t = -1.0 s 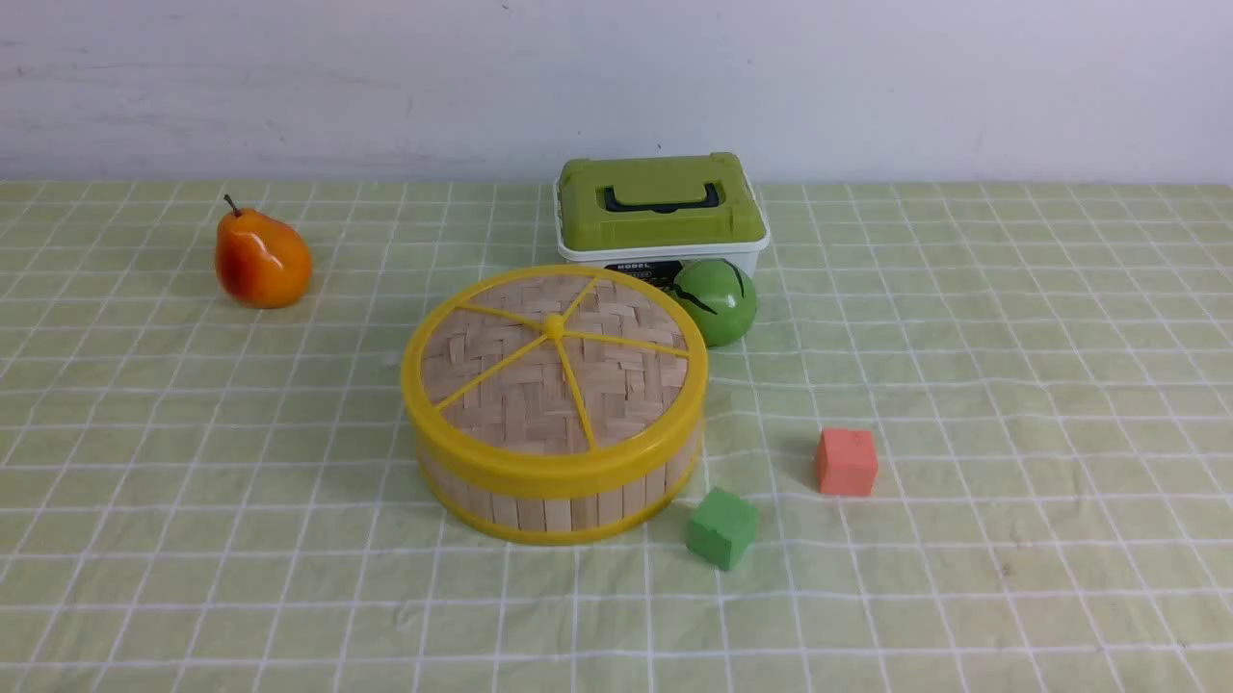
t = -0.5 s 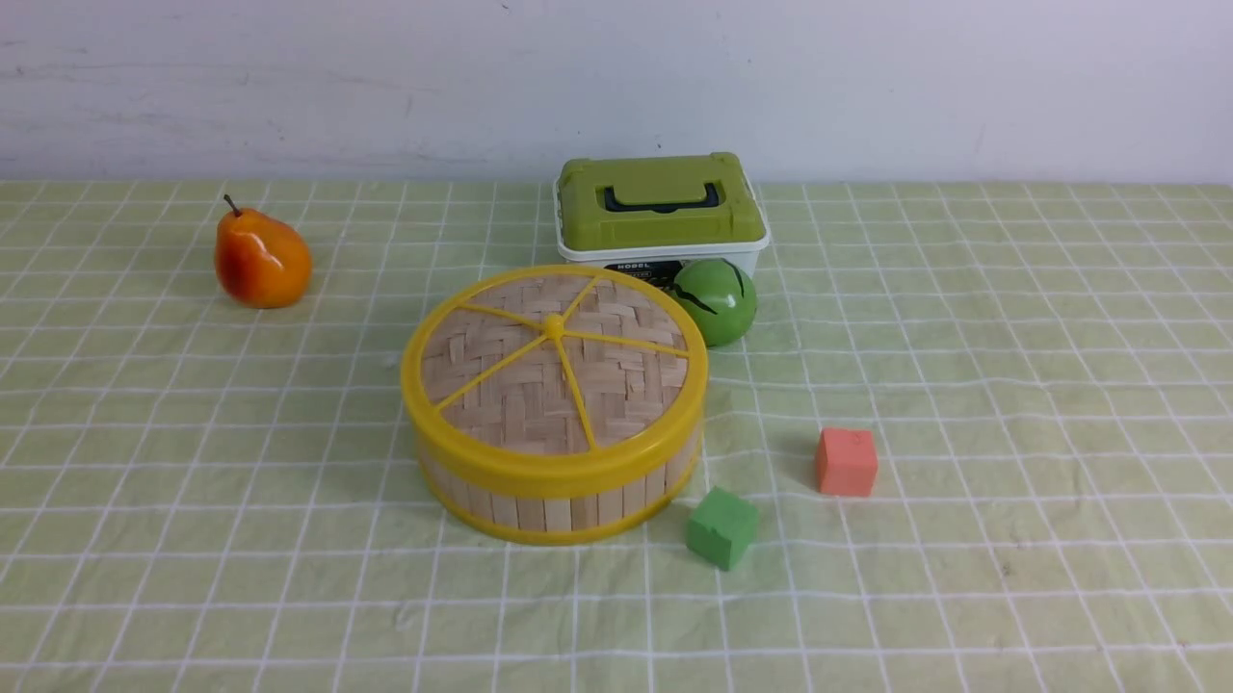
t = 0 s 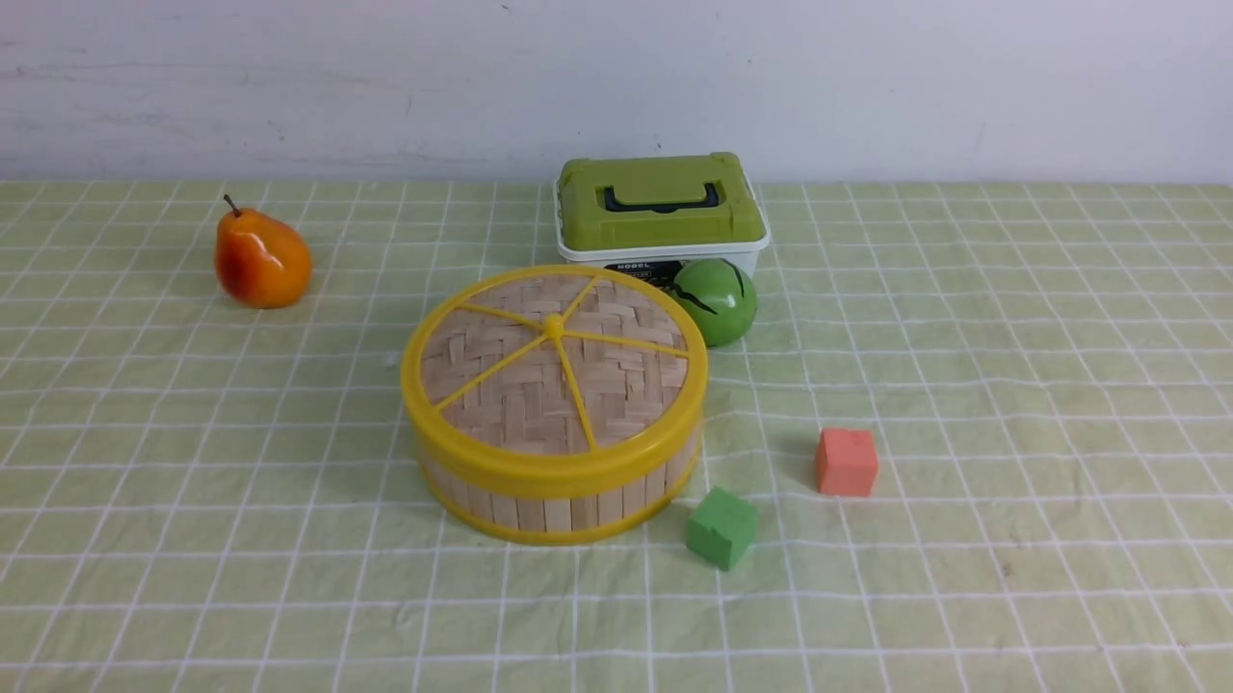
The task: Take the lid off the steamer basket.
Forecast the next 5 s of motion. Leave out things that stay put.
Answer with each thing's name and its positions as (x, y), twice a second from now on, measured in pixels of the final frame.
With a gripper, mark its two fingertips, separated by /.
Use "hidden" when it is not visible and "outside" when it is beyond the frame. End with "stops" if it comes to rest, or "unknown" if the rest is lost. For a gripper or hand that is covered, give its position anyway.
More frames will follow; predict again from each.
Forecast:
yellow-rimmed woven steamer lid: (555, 377) (555, 377) (555, 377) (555, 377) (555, 377) (555, 377) (555, 377) (555, 377) (555, 377) (536, 304) (301, 198)
robot's left gripper: outside outside outside outside outside (334, 258)/(343, 257) (561, 245)/(592, 251) (546, 306)/(588, 318) (562, 318)/(581, 323) (541, 234)/(557, 238) (130, 70)/(155, 73)

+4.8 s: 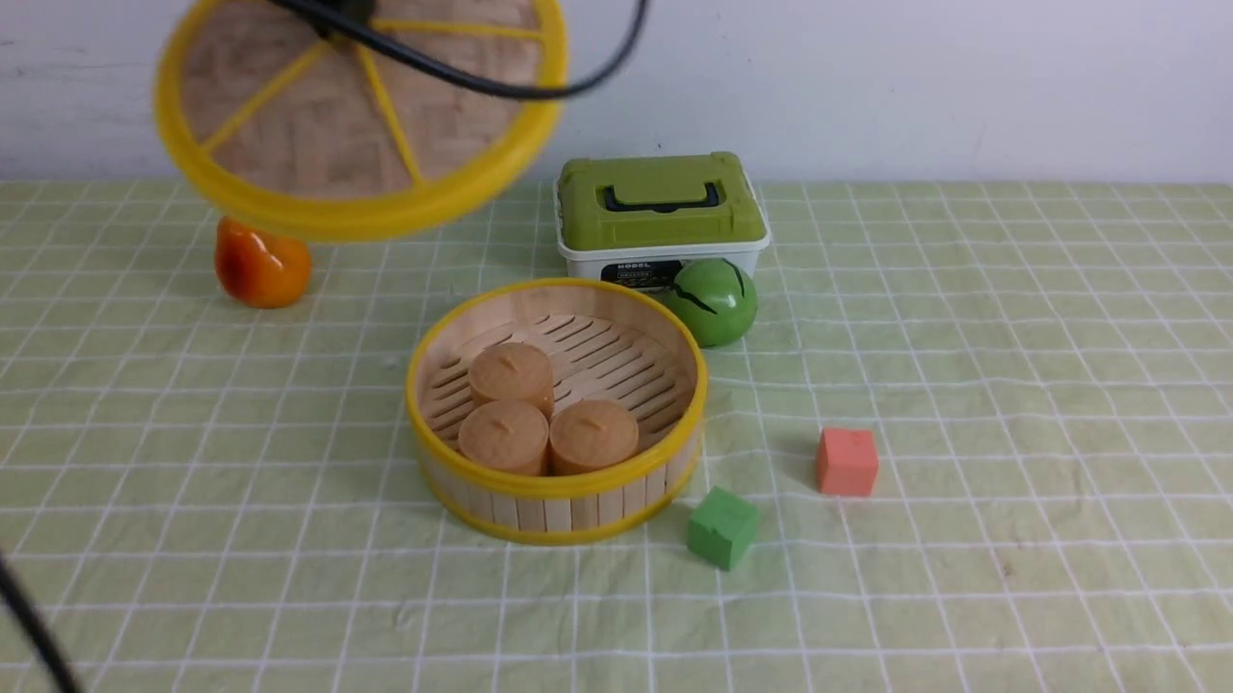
yellow-rimmed woven steamer lid: (360, 102) (211, 343) (233, 470) stops
robot's left gripper: outside (140, 280)/(161, 279) (231, 407)/(248, 405) (206, 329)/(263, 317) outside outside outside outside stops

